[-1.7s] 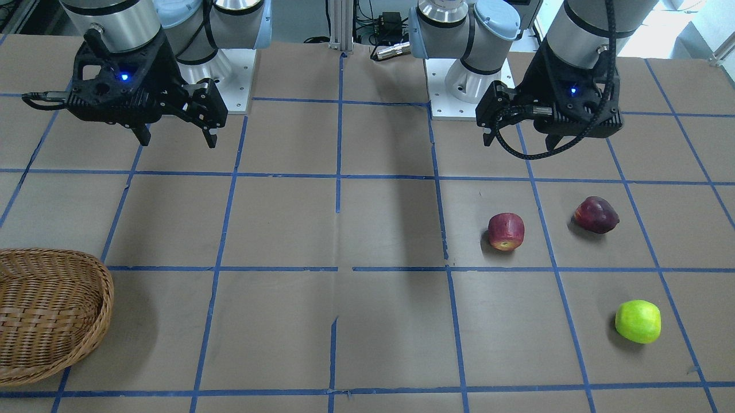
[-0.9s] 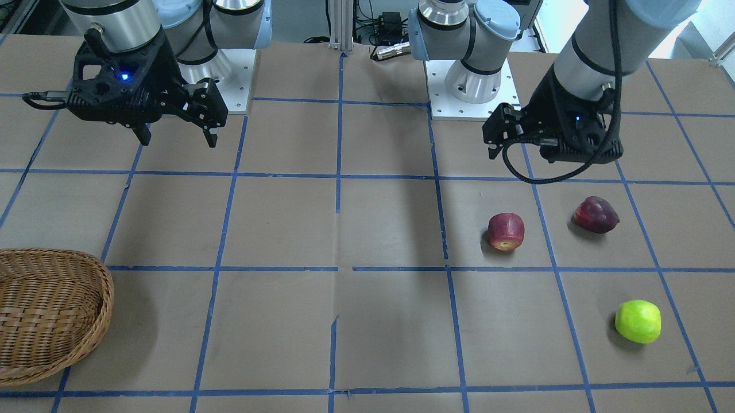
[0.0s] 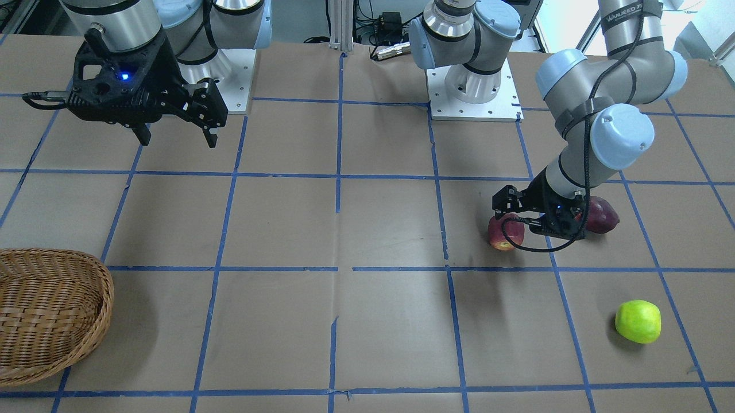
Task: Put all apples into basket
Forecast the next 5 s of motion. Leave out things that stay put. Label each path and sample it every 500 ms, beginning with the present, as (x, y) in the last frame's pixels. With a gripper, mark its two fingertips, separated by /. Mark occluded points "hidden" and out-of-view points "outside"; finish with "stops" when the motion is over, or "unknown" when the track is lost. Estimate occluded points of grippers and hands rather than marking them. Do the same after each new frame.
red apple: (505, 232) (504, 233) (502, 234) (465, 237) (403, 243) (340, 248) (333, 250) stops
robot's left gripper: (533, 225)/(494, 218) (522, 234)/(486, 227) (520, 239)/(488, 234) (476, 240)/(443, 237) (381, 238)/(346, 238) (353, 248)/(319, 246) (359, 255)/(318, 252) (437, 256)/(394, 250) (570, 228)/(526, 230) (632, 207)/(596, 216) (623, 206)/(592, 218)
robot's right gripper: (212, 144)/(152, 142) (213, 144)/(152, 142) (213, 144)/(152, 142) (212, 144)/(152, 142) (212, 144)/(152, 142) (213, 144)/(153, 142) (214, 144)/(154, 143) (241, 180)/(183, 179) (330, 232)/(282, 227) (353, 241)/(310, 237) (354, 251)/(312, 249)

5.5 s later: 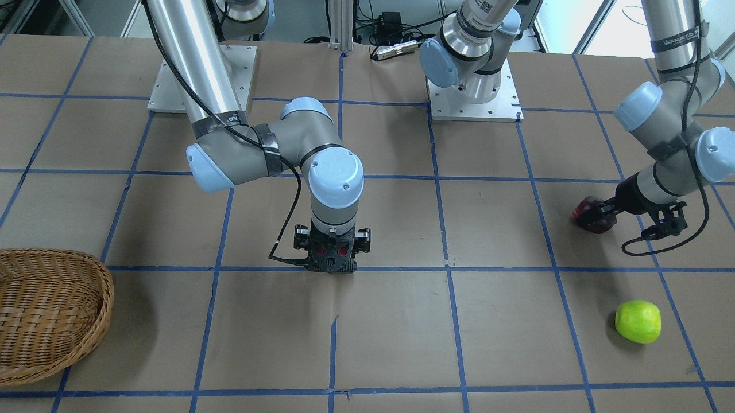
red apple: (332, 251) (285, 262) (239, 274) (120, 282) (29, 289) (0, 297) (1, 303) stops
dark purple apple: (596, 215) (584, 217) (571, 219) (476, 238) (389, 253) (345, 265) (321, 279) (309, 279) (315, 279) stops
robot's left gripper: (607, 212)/(579, 223) (608, 213)/(583, 222) (594, 216)/(564, 222) (494, 237)/(462, 243) (397, 251)/(364, 258) (355, 257)/(322, 266) (359, 266)/(319, 275) (472, 271)/(430, 276) (620, 271)/(579, 266) (680, 291)/(634, 282) (672, 317)/(628, 306)
robot's right gripper: (352, 252)/(312, 250) (349, 256)/(314, 254) (276, 273)/(235, 267) (146, 282)/(101, 279) (44, 286)/outside (0, 303)/outside (1, 296)/outside (44, 283)/outside (152, 265)/(102, 268) (270, 271)/(223, 268) (321, 268)/(278, 263)

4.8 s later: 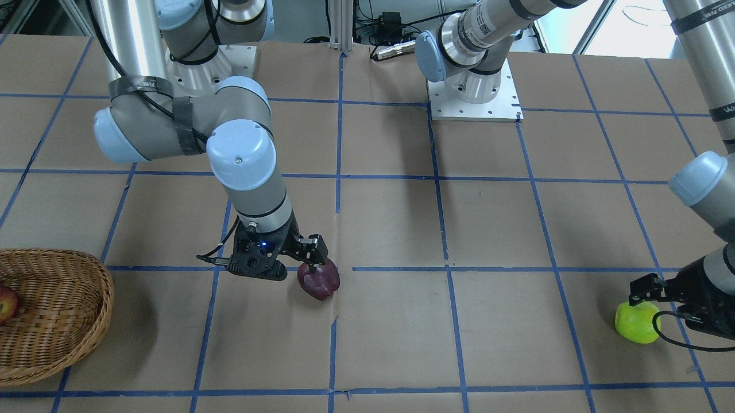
dark purple apple: (318, 279) (318, 279) (318, 279) (317, 279) (287, 282) (148, 292) (99, 288) (60, 284) (29, 280) stops
green apple: (639, 321) (639, 321) (636, 320) (631, 318) (589, 308) (486, 302) (427, 294) (374, 285) (332, 278) stops
robot's left gripper: (677, 313)/(632, 302) (662, 321)/(620, 309) (654, 325)/(615, 313) (646, 320)/(613, 310) (604, 308)/(570, 298) (499, 299)/(464, 295) (384, 280)/(349, 282) (349, 273)/(315, 277) (372, 263)/(326, 267) (452, 243)/(401, 243) (538, 177)/(483, 174)
robot's right gripper: (312, 267)/(268, 262) (335, 268)/(292, 264) (337, 272)/(295, 269) (337, 278)/(298, 275) (307, 277)/(266, 276) (168, 287)/(121, 287) (59, 297)/(7, 301) (24, 304)/outside (28, 296)/outside (98, 283)/(43, 290) (222, 283)/(173, 279)

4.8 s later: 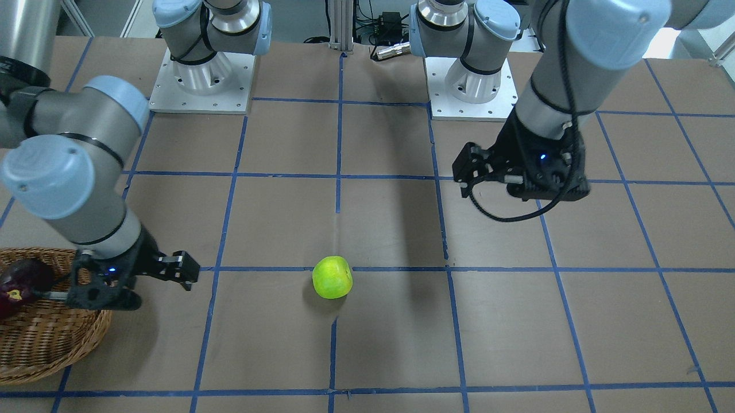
green apple: (332, 278) (332, 278) (332, 278) (330, 278) (322, 280) (232, 290) (138, 298) (101, 301) (64, 303) (52, 304) (52, 304)
robot's left gripper: (515, 201)/(461, 198) (556, 157)/(500, 154) (562, 146)/(505, 145) (563, 146)/(506, 144) (563, 146)/(506, 144) (562, 149)/(505, 148) (556, 148)/(500, 152) (554, 143)/(498, 147) stops
robot's right gripper: (184, 285)/(132, 284) (287, 285)/(241, 277) (346, 280)/(303, 276) (354, 277)/(312, 280) (348, 277)/(314, 280) (252, 288)/(212, 289) (95, 300)/(50, 307) (65, 294)/(18, 306) (67, 278)/(12, 292) (124, 221)/(66, 226) (182, 157)/(122, 156)

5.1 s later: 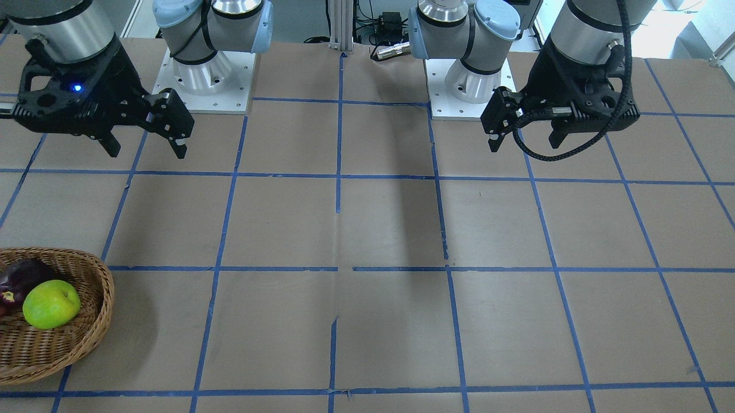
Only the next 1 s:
robot's right gripper: (189, 151)/(128, 150) (206, 138)/(147, 139) (203, 138)/(143, 137)

